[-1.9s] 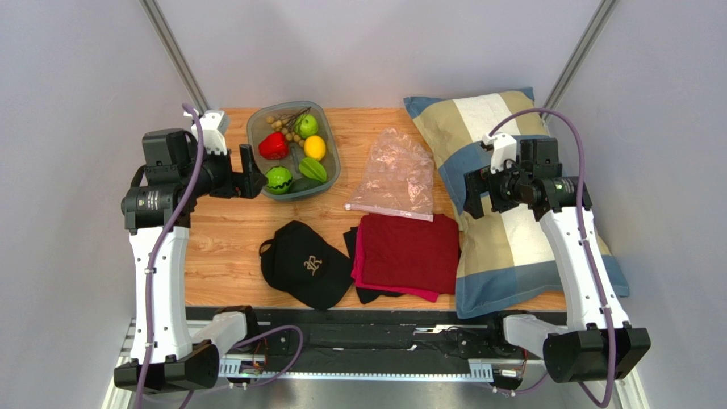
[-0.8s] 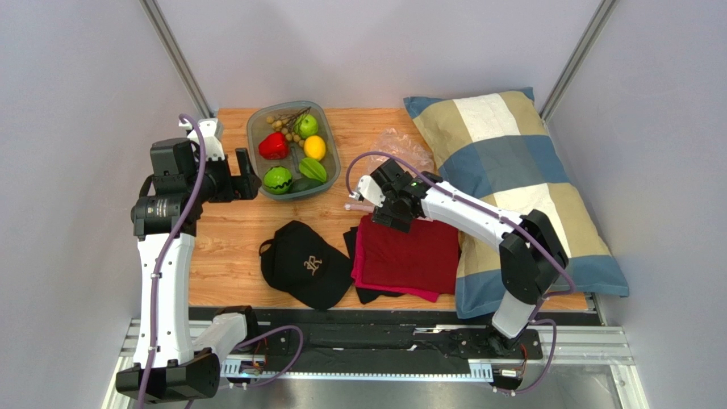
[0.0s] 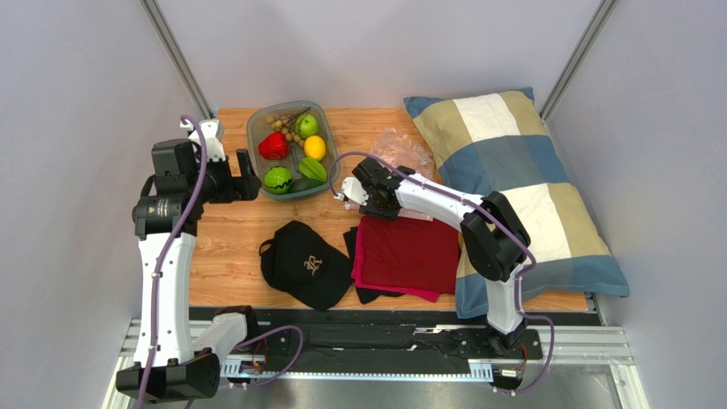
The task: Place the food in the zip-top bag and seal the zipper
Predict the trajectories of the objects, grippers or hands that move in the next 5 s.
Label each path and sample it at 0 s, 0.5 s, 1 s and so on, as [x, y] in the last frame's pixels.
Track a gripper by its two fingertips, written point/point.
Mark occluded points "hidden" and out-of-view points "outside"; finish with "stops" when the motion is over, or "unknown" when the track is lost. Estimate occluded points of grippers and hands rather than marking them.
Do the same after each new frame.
clear zip-top bag: [395, 178] [394, 175] [394, 174] [394, 174] [390, 166] [386, 166] [383, 170] [381, 175] stops
robot's left gripper: [225, 184]/[260, 182] [225, 178]/[260, 178] [230, 169]/[264, 169] [230, 170]/[264, 171] [234, 167]/[267, 171] [291, 129]/[312, 133] [360, 151]/[369, 152] [367, 158]/[376, 157] [379, 158]/[379, 158] [378, 164]/[378, 164] [376, 167]/[376, 167]
robot's right gripper: [392, 215]/[394, 203] [390, 193]/[390, 193] [391, 203]/[396, 182] [391, 217]/[394, 202] [390, 189]/[390, 189] [394, 141]/[394, 141] [380, 171]/[380, 171] [374, 174]/[374, 174] [374, 175]/[375, 175] [382, 170]/[389, 169] [384, 173]/[384, 173]

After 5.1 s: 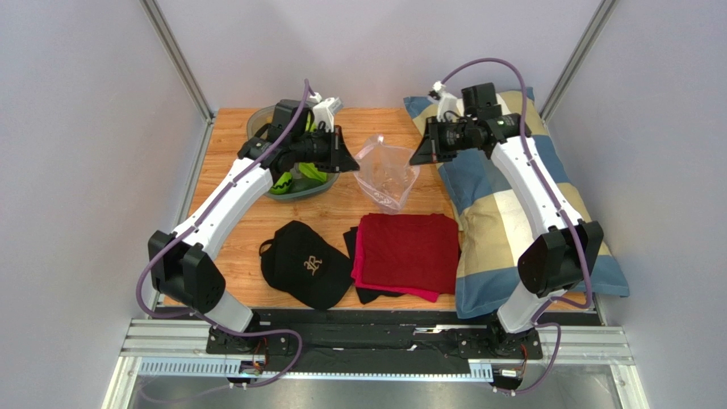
clear zip-top bag: [386, 174] [402, 168] [401, 170] [407, 172] [407, 172] [407, 172] [407, 172] [399, 164] [393, 159] [391, 158] [396, 155]
small striped green watermelon: [278, 180] [278, 180] [278, 180] [278, 180] [278, 180] [279, 180] [280, 164] [325, 129] [388, 140] [381, 153] [396, 162]
robot's left gripper: [359, 167]/[359, 167] [359, 148]/[360, 149] [332, 157]/[354, 161] [272, 144]/[299, 156] [270, 163]/[294, 174] [272, 171]/[295, 180] [275, 158]/[294, 166] [346, 106]/[362, 122] [386, 130]/[399, 138] [372, 134]/[394, 145] [324, 108]/[350, 121]
robot's right gripper: [410, 163]/[410, 163] [425, 150]/[425, 150] [414, 165]/[414, 165] [409, 162]/[409, 162] [408, 161]/[408, 161] [407, 161]/[407, 161] [401, 162]/[401, 162] [388, 152]/[388, 152] [396, 150]/[396, 150] [402, 153]/[402, 153] [407, 149]/[407, 149]

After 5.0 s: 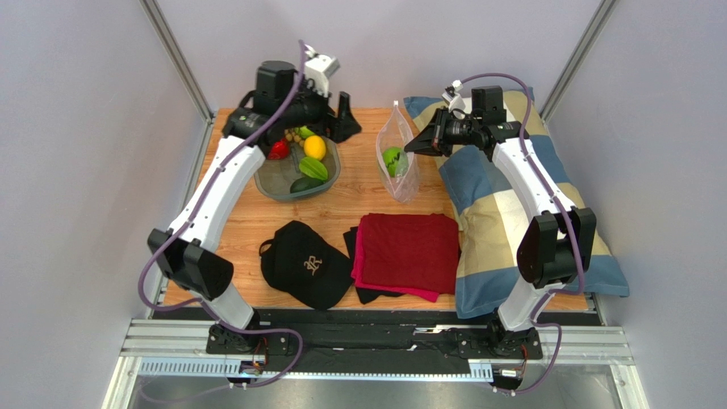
clear zip-top bag: [396, 155] [397, 155] [396, 160] [403, 166] [410, 168] [400, 167] [411, 159] [418, 154] stops
small striped green watermelon: [395, 161] [399, 167] [401, 169] [408, 169] [413, 171] [409, 177] [419, 171] [422, 168] [426, 171] [424, 172] [431, 174]
brown longan bunch: [286, 125] [286, 125] [286, 125] [286, 125] [292, 130] [304, 115] [389, 106] [426, 129] [417, 140] [410, 143] [411, 152]
robot's left gripper: [337, 115]/[361, 129] [294, 102]/[316, 112] [301, 101]/[317, 112] [306, 110]/[309, 113] [308, 105]/[308, 105] [309, 85]/[309, 85] [377, 64]/[377, 64] [417, 93]/[417, 93] [402, 108]/[402, 108] [418, 120]/[418, 120] [386, 110]/[403, 123]
robot's right gripper: [406, 149]/[406, 149] [410, 150]/[410, 150] [405, 158]/[405, 158] [407, 161]/[407, 161] [400, 155]/[400, 155] [392, 157]/[392, 157] [411, 153]/[411, 153] [424, 151]/[424, 151] [434, 150]/[434, 150] [434, 144]/[434, 144] [431, 137]/[431, 137]

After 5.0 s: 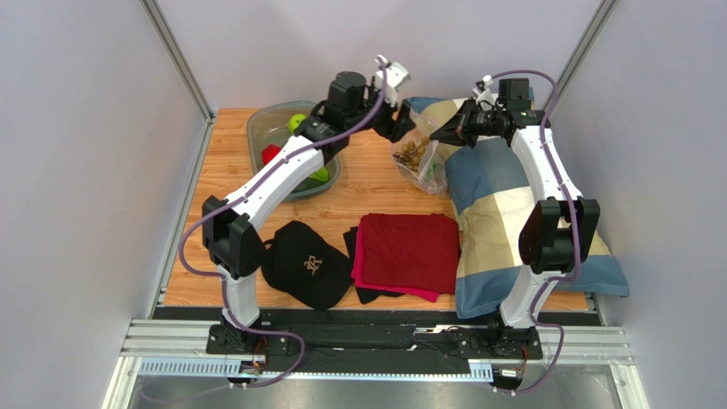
clear zip-top bag: [420, 155] [420, 153] [419, 158] [398, 154] [391, 160] [391, 159] [400, 158] stops
small striped green watermelon: [431, 174] [432, 174] [434, 176] [385, 171] [378, 176] [374, 177] [399, 181] [406, 182] stops
brown longan bunch: [411, 152] [413, 155] [411, 161] [385, 160] [384, 166] [380, 166] [397, 161] stops
red bell pepper: [275, 159] [275, 159] [275, 159] [275, 159] [275, 159] [275, 159] [275, 159] [278, 158] [280, 156] [322, 110] [398, 116]
robot's left gripper: [398, 109]/[415, 124] [379, 139]/[394, 144] [396, 149]/[398, 149] [385, 128]/[385, 128] [370, 139]/[375, 139] [281, 122]/[307, 120] [264, 147]/[292, 147] [268, 158]/[294, 157] [272, 158]/[293, 157] [292, 124]/[315, 123] [391, 120]/[408, 132]
robot's right gripper: [431, 137]/[431, 137] [431, 137]/[431, 137] [431, 139]/[431, 139] [437, 135]/[437, 135] [427, 151]/[427, 151] [419, 149]/[419, 149] [411, 136]/[411, 136] [408, 140]/[408, 140] [416, 150]/[416, 150] stops

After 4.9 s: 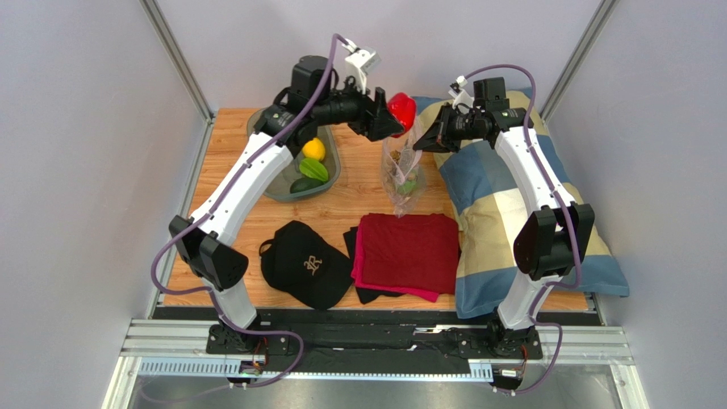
red bell pepper: [399, 114] [397, 134] [395, 145] [401, 145] [405, 152] [411, 179] [412, 186] stops
green apple: hidden [300, 126] [300, 126] [300, 126] [300, 126] [301, 127] [302, 127] [301, 126] [356, 100] [411, 140] [396, 169]
robot's left gripper: [384, 114]/[402, 127] [386, 139]/[406, 150] [378, 120]/[401, 131] [321, 87]/[351, 88] [290, 115]/[318, 112] [284, 117]/[311, 118] [290, 119]/[313, 120] [291, 119]/[308, 120] [312, 77]/[332, 79] [404, 118]/[419, 128] [391, 130]/[414, 144]
robot's right gripper: [415, 148]/[415, 148] [418, 147]/[418, 147] [418, 147]/[418, 147] [424, 138]/[424, 138] [433, 148]/[433, 148] [431, 149]/[431, 149] [431, 149]/[431, 149] [430, 149]/[430, 149] stops

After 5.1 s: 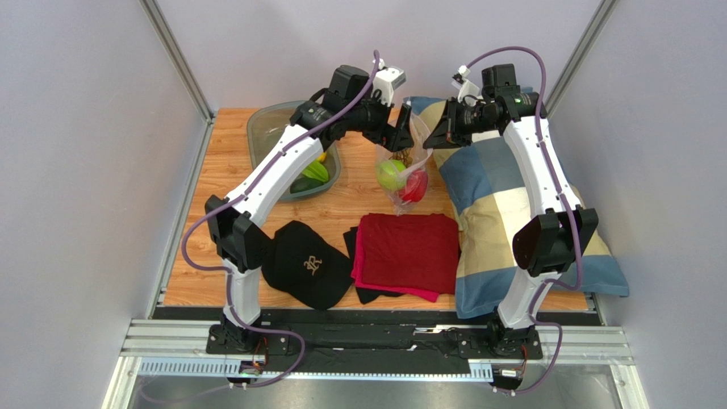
yellow lemon: [315, 149] [315, 149] [315, 149] [314, 149] [333, 113] [404, 102] [411, 143] [406, 156] stops
robot's left gripper: [389, 129]/[413, 143] [297, 113]/[326, 110] [300, 145]/[325, 142] [300, 152]/[322, 149] [298, 118]/[317, 115] [397, 102]/[414, 113] [394, 139]/[416, 151] [318, 113]/[344, 117] [294, 166]/[313, 177] [298, 173]/[307, 188] [300, 177]/[306, 190]

